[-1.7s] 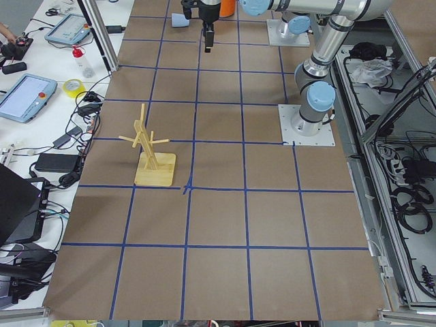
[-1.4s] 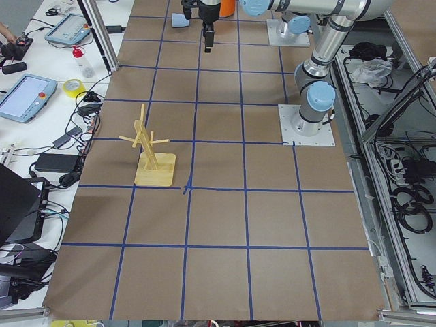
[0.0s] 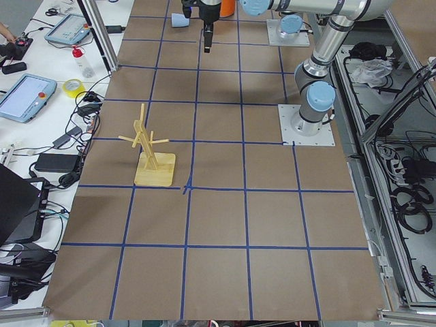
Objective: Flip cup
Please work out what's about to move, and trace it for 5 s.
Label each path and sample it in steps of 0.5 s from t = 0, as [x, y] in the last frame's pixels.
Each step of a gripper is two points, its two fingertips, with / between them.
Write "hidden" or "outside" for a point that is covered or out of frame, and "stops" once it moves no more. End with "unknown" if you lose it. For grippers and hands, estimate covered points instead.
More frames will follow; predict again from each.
light blue cup: [180, 20] [180, 20] [180, 20] [179, 20] [179, 20] [174, 23] [167, 28] [174, 42] [181, 57] [189, 73] [190, 76]
left gripper: outside [185, 17]/[186, 10] [182, 22]/[183, 14] [180, 25]/[181, 17] [179, 26]/[180, 18] [176, 29]/[176, 22] [171, 34]/[171, 27] [174, 46]/[179, 41] [179, 59]/[187, 57] [183, 72]/[195, 72] [184, 74]/[197, 75]

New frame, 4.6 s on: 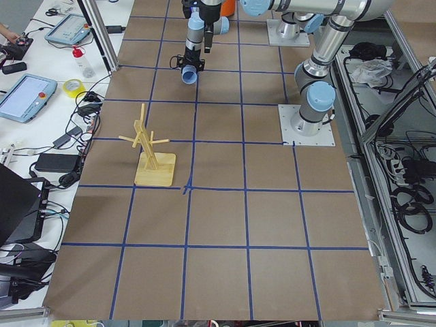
left gripper: [183, 73]/[196, 74] [184, 74]/[197, 75] [184, 74]/[196, 74] [177, 47]/[189, 48] [171, 21]/[182, 21] outside outside outside outside outside outside
right gripper: [207, 52]/[208, 49] [207, 52]/[208, 49] [207, 53]/[208, 50] [207, 61]/[207, 57] [207, 68]/[207, 65] [199, 70]/[199, 67] [190, 72]/[190, 68] [185, 74]/[185, 70] [187, 78]/[187, 73] [189, 81]/[189, 77] [175, 75]/[175, 71]

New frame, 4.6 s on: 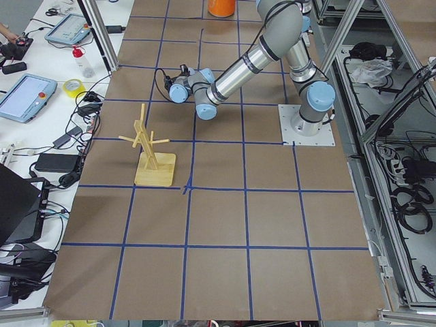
light blue cup: hidden hidden hidden [162, 90] [162, 103] [161, 112] stops
right gripper: [189, 82]/[189, 78] [173, 74]/[173, 71] [163, 74]/[163, 71] [161, 87]/[161, 85] [161, 100]/[161, 97] [165, 103]/[165, 99] [178, 85]/[178, 82] [190, 68]/[191, 64] [200, 54]/[200, 50] [200, 51]/[201, 47] [200, 49]/[201, 46]

